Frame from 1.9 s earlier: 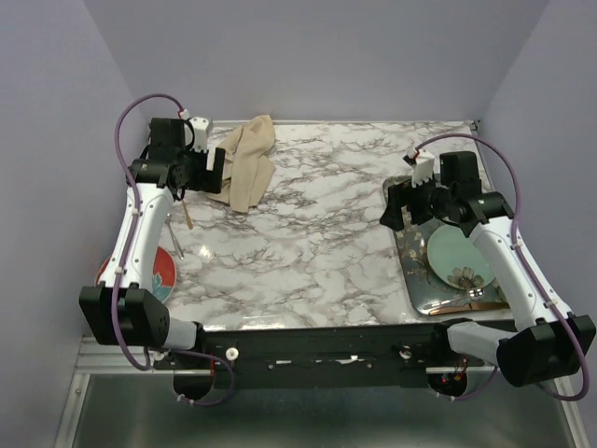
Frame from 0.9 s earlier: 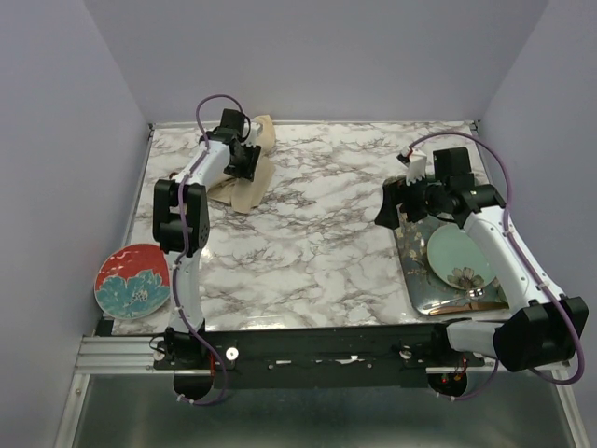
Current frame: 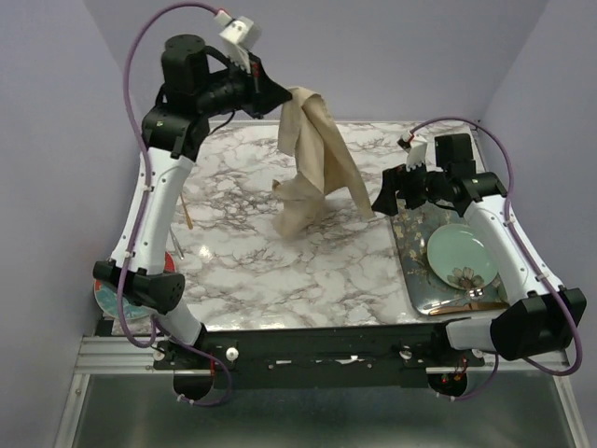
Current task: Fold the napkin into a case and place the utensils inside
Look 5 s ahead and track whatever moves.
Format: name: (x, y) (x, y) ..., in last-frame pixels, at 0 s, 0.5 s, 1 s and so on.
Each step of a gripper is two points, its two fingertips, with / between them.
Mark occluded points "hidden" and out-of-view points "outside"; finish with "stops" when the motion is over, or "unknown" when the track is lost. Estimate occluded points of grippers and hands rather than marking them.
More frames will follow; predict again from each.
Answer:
beige cloth napkin: (317, 166) (296, 216) (286, 231) (286, 231) (286, 231) (286, 231) (287, 230) (289, 230) (292, 228) (294, 222) (294, 219)
robot's left gripper: (290, 92)/(290, 92) (238, 170)/(246, 168) (212, 189)/(227, 189) (210, 210)/(225, 209) (208, 208)/(224, 208) (206, 211)/(221, 209) (204, 206)/(219, 205) (189, 203)/(203, 207) (203, 204)/(217, 213) (217, 192)/(234, 203) (209, 190)/(221, 197)
robot's right gripper: (374, 206)/(396, 196) (370, 209)/(390, 199) (334, 235)/(342, 223) (311, 246)/(316, 234) (311, 248)/(313, 243) (312, 254)/(315, 248) (316, 249)/(316, 249) (319, 206)/(319, 206) (331, 170)/(331, 170) (335, 162)/(335, 162) (340, 157)/(340, 157)

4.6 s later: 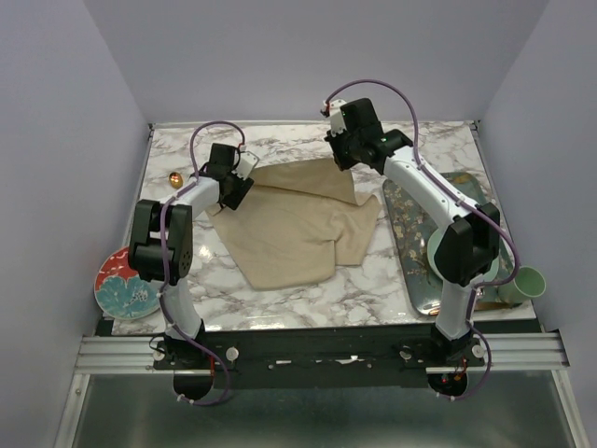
beige cloth napkin: (294, 220) (294, 219) (294, 205) (294, 186) (263, 209) (194, 254) (196, 246) (199, 243) (199, 243) (216, 253) (257, 266)
robot's left gripper: (215, 191)/(233, 202) (208, 189)/(219, 195) (201, 191)/(201, 191) (190, 136)/(190, 136) (163, 162)/(163, 162) (181, 141)/(181, 141) (194, 146)/(194, 146) (190, 152)/(190, 152) (188, 162)/(188, 162) (192, 165)/(192, 165) (196, 180)/(196, 180)
robot's right gripper: (336, 161)/(336, 161) (341, 156)/(341, 156) (344, 153)/(344, 153) (368, 108)/(368, 108) (408, 130)/(408, 130) (383, 121)/(383, 121) (313, 218)/(324, 192) (245, 265)/(254, 240) (229, 282)/(242, 258) (253, 277)/(253, 277) (318, 276)/(318, 276)

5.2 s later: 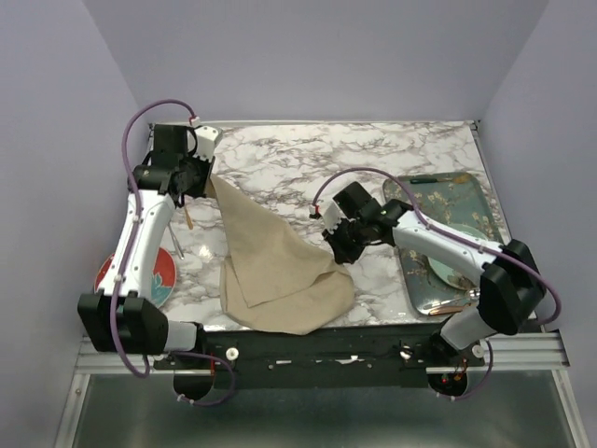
robot's left gripper: (204, 186)/(204, 186) (221, 196)/(221, 196) (224, 198)/(224, 198) stops
robot's right gripper: (336, 261)/(336, 261) (284, 268)/(289, 248) (266, 299)/(262, 281) (257, 304)/(252, 288) (257, 307)/(253, 292) (256, 301)/(256, 301) (252, 293)/(252, 293) (255, 295)/(255, 294) (257, 292)/(255, 287) (254, 290)/(253, 284) (252, 289)/(251, 285)

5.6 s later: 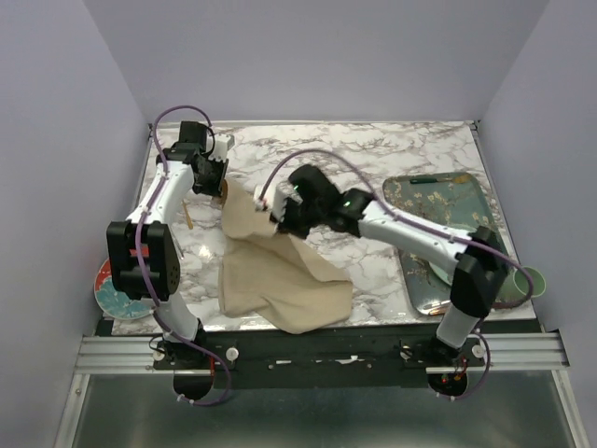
beige cloth napkin: (276, 267) (293, 237) (293, 214) (285, 247) (281, 234) (280, 218) (279, 214) (279, 214) (280, 216) (282, 219) (283, 222)
robot's left gripper: (221, 195)/(221, 195) (216, 165)/(216, 165) (186, 165)/(186, 165) (167, 167)/(167, 167) (206, 128)/(206, 128) (214, 130)/(241, 136) (196, 182)/(213, 190) (206, 245)/(210, 249) (221, 277)/(223, 280) (206, 230)/(209, 233) (208, 262)/(209, 263)
robot's right gripper: (278, 234)/(278, 234) (341, 153)/(341, 153) (368, 146)/(368, 146) (391, 166)/(391, 166) (361, 141)/(361, 141) (341, 135)/(364, 126) (340, 190)/(358, 174) (333, 249)/(345, 236) (355, 272)/(364, 260) (342, 262)/(349, 251) (345, 271)/(351, 259)

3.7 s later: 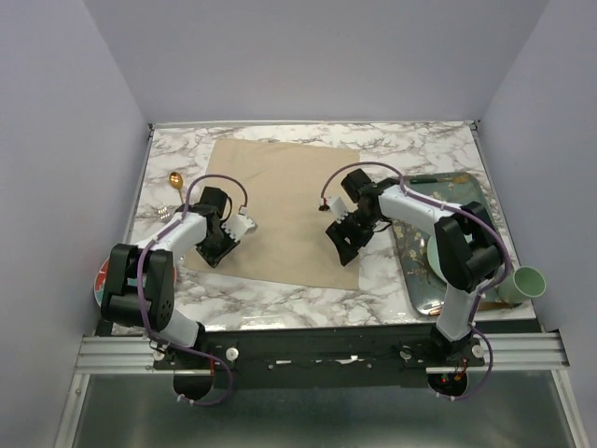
beige cloth napkin: (279, 214) (281, 217) (282, 220) (284, 224) (286, 230) (286, 230) (286, 230) (286, 230) (286, 230) (287, 230) (292, 247)
robot's left gripper: (213, 262)/(215, 265) (217, 264)/(219, 268) (208, 237)/(209, 238) (210, 275)/(211, 277) (197, 171)/(220, 185) (200, 135)/(221, 136) (205, 155)/(214, 155) (204, 162)/(215, 161) (212, 161)/(212, 161) (231, 162)/(231, 162) (223, 237)/(223, 237)
robot's right gripper: (343, 264)/(353, 252) (358, 268)/(365, 257) (342, 269)/(348, 258) (354, 278)/(359, 267) (347, 182)/(361, 167) (342, 149)/(365, 139) (345, 150)/(368, 145) (344, 154)/(366, 151) (344, 156)/(366, 154) (346, 160)/(366, 157) (360, 185)/(379, 180)

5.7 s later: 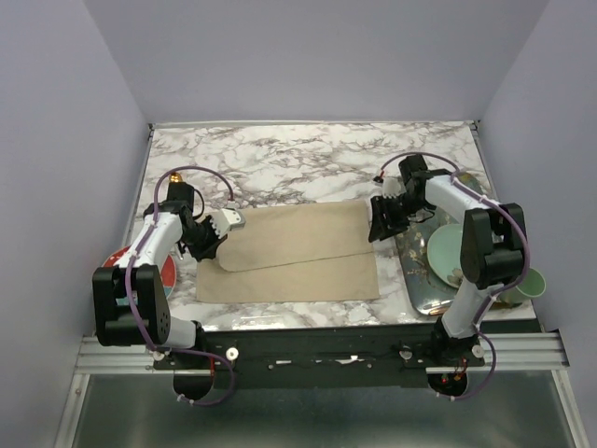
beige cloth napkin: (288, 253) (288, 253) (288, 253) (288, 254) (288, 254) (288, 254) (288, 254) (287, 252) (286, 240) stops
robot's left gripper: (215, 256)/(215, 256) (215, 254)/(215, 254) (213, 257)/(214, 258) (213, 257)/(213, 258) (213, 257)/(213, 257) (213, 256)/(213, 257) (209, 250)/(209, 250) (211, 259)/(211, 259) (208, 239)/(213, 245) (205, 239)/(209, 256) (211, 249)/(211, 263)
robot's right gripper: (369, 239)/(379, 238) (365, 246)/(373, 246) (369, 246)/(369, 246) (371, 246)/(371, 246) (366, 253)/(370, 253) (368, 252)/(368, 252) (372, 248)/(372, 248) (364, 264)/(364, 264) (364, 242)/(364, 242) (362, 231)/(370, 214) (360, 228)/(362, 209)

